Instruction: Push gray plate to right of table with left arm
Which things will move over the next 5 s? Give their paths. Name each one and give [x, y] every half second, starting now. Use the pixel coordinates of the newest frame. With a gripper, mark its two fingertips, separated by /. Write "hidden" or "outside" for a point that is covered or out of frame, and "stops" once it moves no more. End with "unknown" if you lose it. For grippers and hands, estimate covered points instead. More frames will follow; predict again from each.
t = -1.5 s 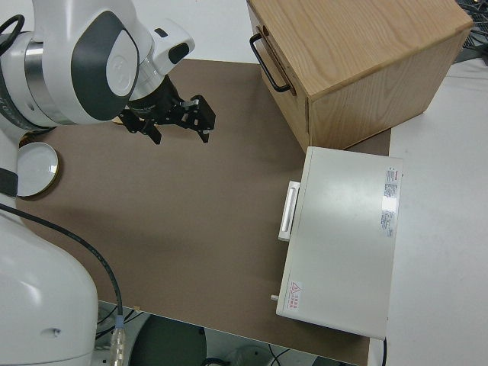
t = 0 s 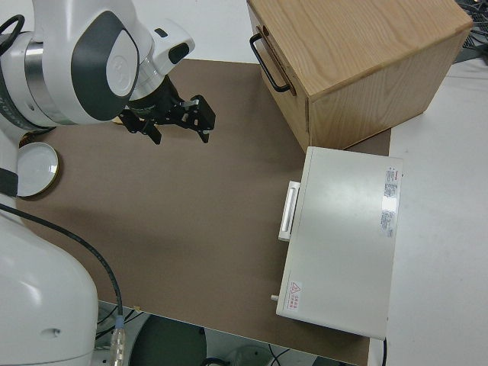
gray plate: [30, 169] [30, 169] [30, 169] [30, 170] [31, 171] [34, 173] [61, 182] [88, 190] [107, 198] [125, 206] [142, 213]
left gripper: outside outside [7, 174]/[2, 175] [8, 175]/[4, 176] [8, 176]/[5, 176] [11, 178]/[8, 177] [39, 187]/[35, 186] [66, 197]/[62, 196] [84, 206]/[80, 205] [102, 215]/[98, 215] [118, 224]/[114, 223]

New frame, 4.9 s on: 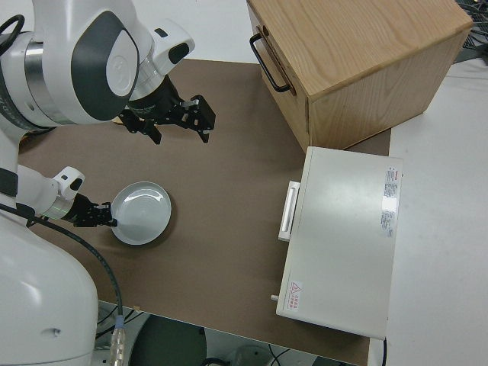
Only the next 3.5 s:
gray plate: [141, 213] [146, 216] [151, 218] stops
left gripper: [117, 223]/[114, 223] [124, 224]/[116, 227] [131, 225]/[118, 231] [105, 207]/[89, 208] [69, 184]/[52, 178] outside outside outside

